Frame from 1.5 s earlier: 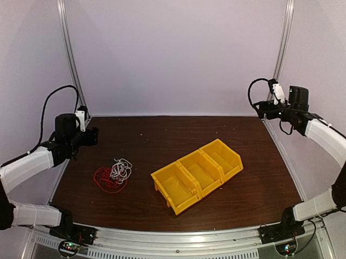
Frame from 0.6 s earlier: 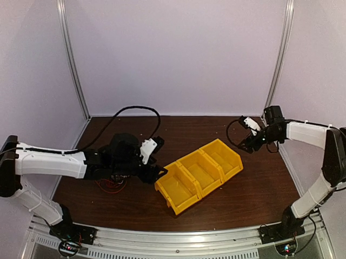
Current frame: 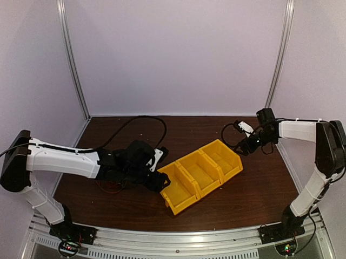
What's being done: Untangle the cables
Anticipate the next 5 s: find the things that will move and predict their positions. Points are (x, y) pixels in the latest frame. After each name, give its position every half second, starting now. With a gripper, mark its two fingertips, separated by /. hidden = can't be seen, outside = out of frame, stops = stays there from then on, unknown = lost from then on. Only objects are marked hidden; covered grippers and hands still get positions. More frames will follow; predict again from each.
yellow three-compartment bin: (196, 176) (196, 176) (195, 176) (196, 175) (204, 164) (208, 150) (211, 141) (204, 139) (206, 146) stops
robot's left gripper: (157, 176)/(169, 183) (158, 164)/(172, 171) (144, 173)/(161, 180) (152, 180)/(167, 185) (160, 157)/(172, 161) (177, 132)/(187, 134) (180, 121)/(190, 123) (172, 111)/(184, 114) (169, 131)/(181, 133) (167, 136)/(182, 138) (148, 123)/(165, 127)
robot's right gripper: (234, 151)/(241, 144) (235, 153)/(243, 146) (235, 154)/(241, 145) (232, 162)/(237, 154) (236, 158)/(242, 153) (239, 145)/(245, 141) (242, 139)/(249, 135) (247, 123)/(257, 118) (239, 135)/(246, 130) (234, 138)/(241, 132) (228, 146)/(234, 137)

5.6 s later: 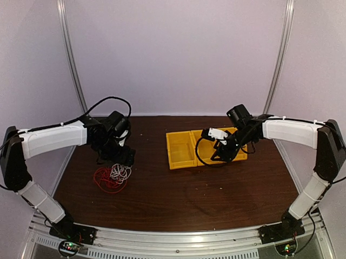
red cable: (109, 179) (116, 181) (143, 189) (144, 190) stops
short white cable: (123, 169) (130, 171) (157, 175) (156, 173) (156, 173) (156, 173) (155, 171) (154, 165) (154, 161) (156, 157) (167, 127)
long white cable: (121, 172) (127, 174) (151, 178) (150, 177) (149, 176) (149, 176) (149, 177) (148, 176) (148, 175) (148, 176) (151, 179)
white cable: (119, 171) (119, 173) hidden (146, 175) (145, 174) (145, 175) (145, 176) (144, 176) (143, 176) (144, 177) (147, 180)
dark green cable: (117, 168) hidden hidden (142, 173) (142, 173) (142, 174) (142, 175) (140, 175) (139, 175) (139, 176) (141, 177)
robot's left gripper: (115, 158)/(133, 163) (112, 177)/(126, 181) (152, 189)/(162, 198) (137, 163)/(150, 171) (132, 154)/(146, 156) (140, 163)/(151, 164) (140, 169)/(150, 170) (136, 169)/(147, 170) (138, 148)/(147, 153) (162, 156)/(164, 158) (163, 163)/(164, 164)
robot's right gripper: (212, 160)/(214, 149) (211, 164)/(213, 152) (215, 165)/(217, 153) (209, 161)/(210, 151) (176, 165)/(178, 159) (167, 173)/(170, 168) (166, 172)/(167, 170) (166, 169)/(166, 169) (159, 146)/(159, 146) (161, 143)/(161, 143) (176, 103)/(176, 103)

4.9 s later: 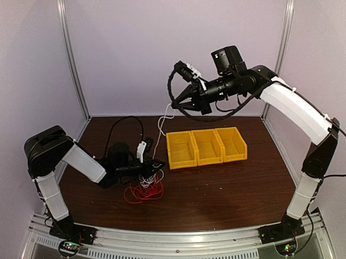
short white cable: (161, 133) (210, 86) (221, 91) (225, 103) (230, 115) (236, 102) (234, 125) (229, 138) (230, 143) (232, 148) (234, 148)
robot's left gripper: (163, 163)/(164, 164) (166, 165)/(167, 165) (162, 159)/(167, 161) (158, 140)/(167, 144) (149, 130)/(159, 135) (138, 124)/(150, 129) (123, 128)/(136, 132) (123, 126)/(135, 130) (125, 127)/(137, 131) (131, 129)/(143, 134) (129, 128)/(140, 131)
robot's right gripper: (173, 106)/(173, 106) (224, 57)/(224, 57) (241, 49)/(241, 48) (236, 73)/(236, 73) (246, 90)/(247, 90) (253, 74)/(253, 74) (246, 105)/(246, 105) (233, 129)/(233, 129) (229, 141)/(229, 141) (229, 140)/(234, 136) (227, 124)/(232, 118)

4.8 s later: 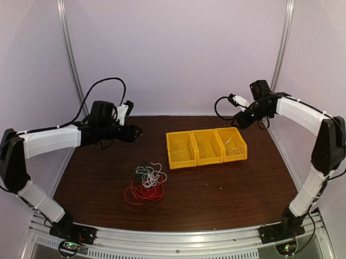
red cable: (145, 193) (145, 193) (145, 193) (148, 198) (151, 204) stops
long white cable: (153, 176) (153, 176) (153, 176) (158, 183) (162, 189) (163, 189) (163, 190) (163, 189) (162, 183) (160, 177) (164, 166)
white cable: (146, 175) (146, 175) (146, 175) (152, 185) (155, 190) stops
dark green cable: (142, 174) (142, 174) (142, 174) (147, 180) (152, 185) stops
robot's left gripper: (130, 128)/(142, 132) (130, 148)/(139, 150) (134, 160)/(144, 161) (145, 175)/(152, 176) (149, 174)/(158, 179) (136, 157)/(147, 159) (133, 151)/(144, 152) (135, 155)/(146, 157) (148, 154)/(155, 161) (163, 161)/(168, 172) (166, 169)/(170, 174)
robot's right gripper: (231, 125)/(238, 121) (200, 134)/(203, 127) (166, 165)/(167, 159) (177, 167)/(177, 160) (178, 173)/(179, 166) (171, 177)/(172, 173) (168, 179)/(170, 176) (168, 176)/(168, 176) (164, 156)/(164, 156) (160, 148)/(160, 147) (158, 126)/(158, 126)

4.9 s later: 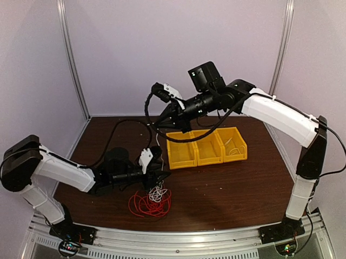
long white cable: (159, 171) (178, 153) (195, 139) (203, 137) (209, 144) (201, 178) (192, 193) (192, 193) (192, 192) (187, 189) (183, 183)
white cable: (155, 191) (160, 190) (163, 189) (159, 191) (156, 192) stops
dark green cable: (151, 185) hidden hidden hidden hidden hidden (145, 188) stops
robot's left gripper: (166, 164)/(171, 173) (165, 175)/(167, 179) (169, 179)/(170, 181) (163, 183)/(164, 184) (158, 182)/(159, 184) (157, 180)/(160, 183) (155, 172)/(160, 177) (152, 167)/(158, 172) (149, 163)/(156, 168) (155, 167)/(163, 172) (180, 173)/(183, 176)
robot's right gripper: (155, 126)/(155, 126) (194, 86)/(194, 86) (236, 41)/(236, 41) (266, 27)/(267, 27) (259, 66)/(259, 66) (256, 140)/(259, 136) (228, 155)/(229, 149) (200, 174)/(200, 166) (193, 184)/(192, 176) (189, 180)/(189, 179) (188, 163)/(188, 163)

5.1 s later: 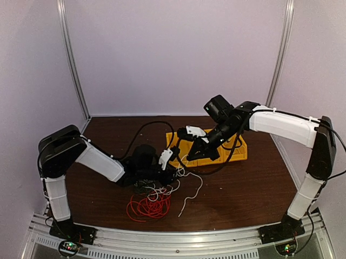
long white cable: (183, 181) (188, 154) (203, 128) (223, 102) (246, 97) (252, 95) (257, 95) (260, 94) (258, 92) (250, 93) (243, 109)
robot's left gripper: (181, 173)/(183, 175) (184, 174)/(185, 174) (191, 159)/(191, 159) (183, 178)/(185, 180) (181, 178)/(185, 182) (178, 176)/(182, 180) (180, 158)/(185, 164) (176, 153)/(182, 159) (173, 155)/(179, 160) (169, 153)/(176, 159) (168, 153)/(175, 159)
robot's right gripper: (188, 160)/(188, 160) (196, 104)/(196, 104) (222, 77)/(222, 77) (245, 51)/(245, 51) (278, 37)/(278, 37) (276, 41)/(276, 41) (269, 53)/(269, 53) (269, 57)/(269, 57) (268, 60)/(268, 60) (266, 50)/(266, 50) (257, 75)/(257, 75)

